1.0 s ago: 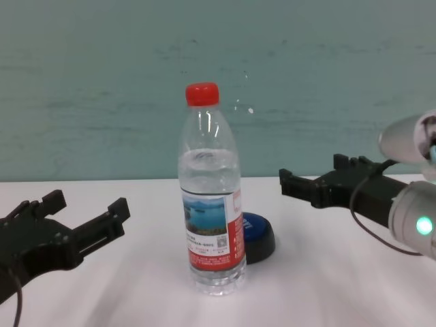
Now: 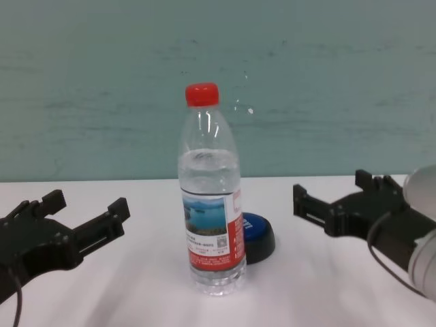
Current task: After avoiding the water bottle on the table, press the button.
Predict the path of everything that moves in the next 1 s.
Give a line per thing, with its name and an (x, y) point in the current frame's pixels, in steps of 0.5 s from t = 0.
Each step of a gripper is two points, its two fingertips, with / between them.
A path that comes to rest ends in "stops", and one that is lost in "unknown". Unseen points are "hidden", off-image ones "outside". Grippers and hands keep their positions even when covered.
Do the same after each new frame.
robot's right gripper: (290, 182)/(348, 171) (286, 191)/(344, 180) (287, 190)/(344, 179)

